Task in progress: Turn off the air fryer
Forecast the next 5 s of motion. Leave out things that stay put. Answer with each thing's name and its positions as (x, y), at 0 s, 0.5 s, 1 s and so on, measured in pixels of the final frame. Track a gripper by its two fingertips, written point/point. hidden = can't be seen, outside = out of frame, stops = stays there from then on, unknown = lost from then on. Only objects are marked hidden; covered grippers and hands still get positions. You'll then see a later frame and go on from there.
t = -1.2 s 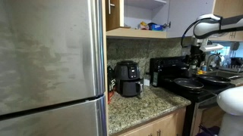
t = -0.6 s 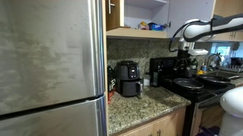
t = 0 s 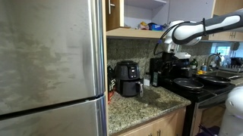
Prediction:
gripper: (166, 75)/(159, 76) (148, 79)/(141, 80) (146, 78)/(139, 79) (143, 75)/(136, 75) (142, 77)/(134, 76) (139, 77)/(131, 76) (136, 77)/(129, 77) (133, 77)/(126, 76) (132, 77)/(125, 76) (133, 78)/(125, 76) (139, 67)/(131, 64)

